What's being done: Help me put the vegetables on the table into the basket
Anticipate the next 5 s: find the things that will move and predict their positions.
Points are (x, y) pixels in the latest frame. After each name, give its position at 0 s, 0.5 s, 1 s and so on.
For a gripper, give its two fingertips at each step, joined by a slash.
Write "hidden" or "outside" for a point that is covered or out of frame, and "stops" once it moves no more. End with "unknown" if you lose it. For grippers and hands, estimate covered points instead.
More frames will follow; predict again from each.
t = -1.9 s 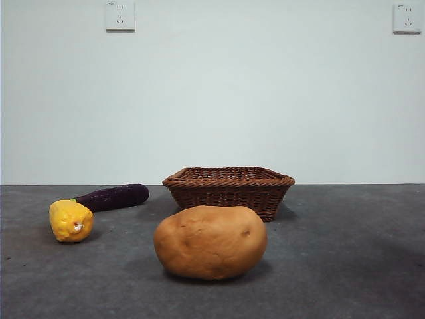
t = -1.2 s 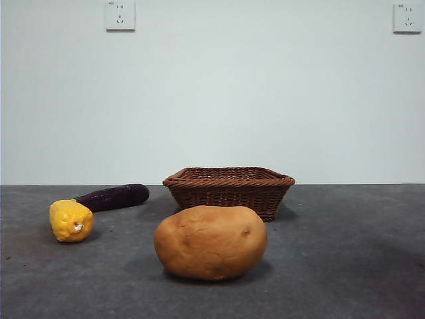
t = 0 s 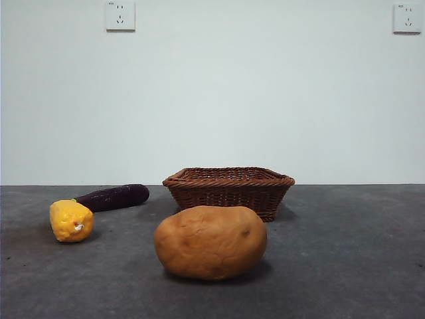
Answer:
brown wicker basket: (228, 193) (228, 193) (228, 193) (228, 193) (228, 193) (228, 193) (228, 193) (232, 192) (251, 157) (277, 54) (276, 1)
left gripper: outside outside outside outside outside outside outside outside outside (1, 143)/(62, 113) (33, 180)/(97, 157)
right gripper: outside outside outside outside (293, 44)/(338, 74) (254, 126)/(296, 143) (255, 176)/(290, 187) (263, 190)/(279, 196) (267, 161)/(274, 163) outside outside

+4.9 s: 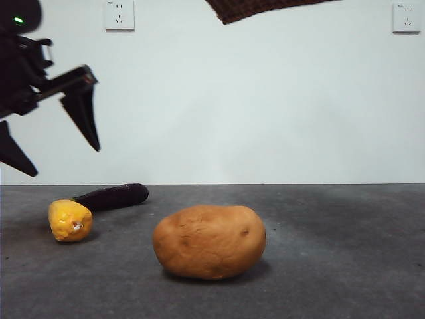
brown wicker basket: (276, 1) (275, 1) (267, 1) (276, 34) (285, 96) (245, 103) (244, 108) (278, 63) (328, 9) (333, 5) (331, 5)
yellow corn cob: (71, 221) (71, 221) (68, 217) (61, 145) (95, 9) (196, 15) hidden hidden hidden hidden hidden
brown potato: (211, 243) (211, 243) (211, 243) (211, 243) (211, 243) (211, 243) (211, 243) (211, 243) (211, 243) (211, 243) (203, 226)
left gripper: (35, 175)/(98, 150) (18, 217)/(91, 207) (41, 212)/(90, 210) (54, 209)/(90, 213) outside outside (205, 65)/(236, 66) (161, 40)/(177, 27) (165, 113)/(174, 91) (197, 208)/(213, 221) (192, 220)/(209, 237)
right gripper: outside outside outside outside (296, 90)/(306, 92) (258, 92)/(267, 94) (256, 94)/(266, 96) (256, 93)/(266, 95) outside outside outside

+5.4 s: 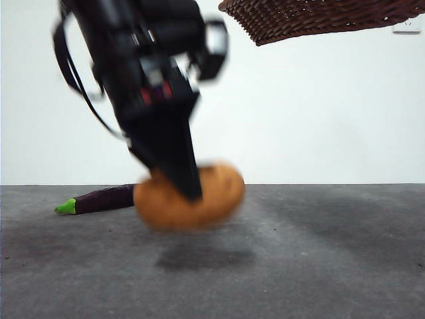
brown wicker basket: (331, 5) (342, 94) (301, 139) (289, 149) (288, 151) (285, 149) (286, 139) (290, 146) (291, 148) (291, 149) (287, 146)
brown potato: (189, 197) (140, 34) (223, 58) (247, 106) (247, 125) (245, 124) (248, 115) (255, 118) (256, 120) (256, 120) (252, 118)
purple eggplant: (104, 199) (104, 199) (104, 199) (104, 199) (104, 199) (104, 199) (104, 199) (104, 199) (105, 200) (102, 171) (90, 94)
left gripper: (179, 189)/(196, 199) outside (232, 80)/(262, 72) (235, 112)/(270, 105) (183, 105)/(219, 100) (91, 63)/(124, 61) (94, 120)/(120, 120) (107, 174)/(130, 175) (109, 195)/(125, 198) (105, 172)/(113, 178) (92, 94)/(100, 100)
right gripper: outside (372, 103)/(382, 105) (323, 115)/(333, 117) (308, 120)/(318, 122) (305, 120)/(315, 122) (303, 118)/(313, 120) (304, 112)/(314, 114) (307, 116)/(317, 118) (307, 117)/(317, 119) (307, 117)/(317, 119) (303, 116)/(313, 118)

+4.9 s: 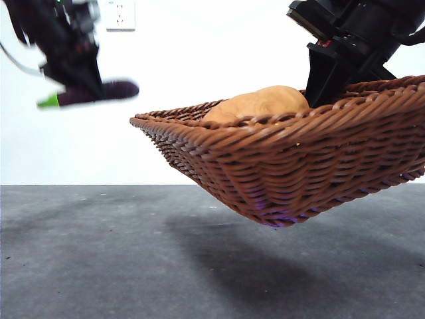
brown wicker basket: (291, 149) (279, 139) (268, 122) (259, 120) (269, 125) (286, 131) (333, 104) (352, 188) (347, 208) stops
brown potato: (256, 121) (242, 112) hidden hidden hidden (238, 109) (297, 87) (322, 174) (320, 190) stops
purple eggplant: (90, 94) hidden (162, 29) hidden hidden (262, 116) hidden (332, 177) hidden hidden hidden
left gripper: (92, 94)/(100, 100) outside (171, 61)/(170, 66) (210, 101)/(184, 97) outside outside outside outside outside outside outside
right gripper: (307, 117)/(317, 119) (294, 113)/(304, 115) (288, 108)/(298, 110) (278, 106)/(288, 108) (284, 106)/(294, 109) (295, 106)/(305, 109) (351, 84)/(360, 87) (368, 168)/(376, 170) (367, 198)/(376, 201) (350, 172)/(394, 182) (394, 19)/(424, 33)

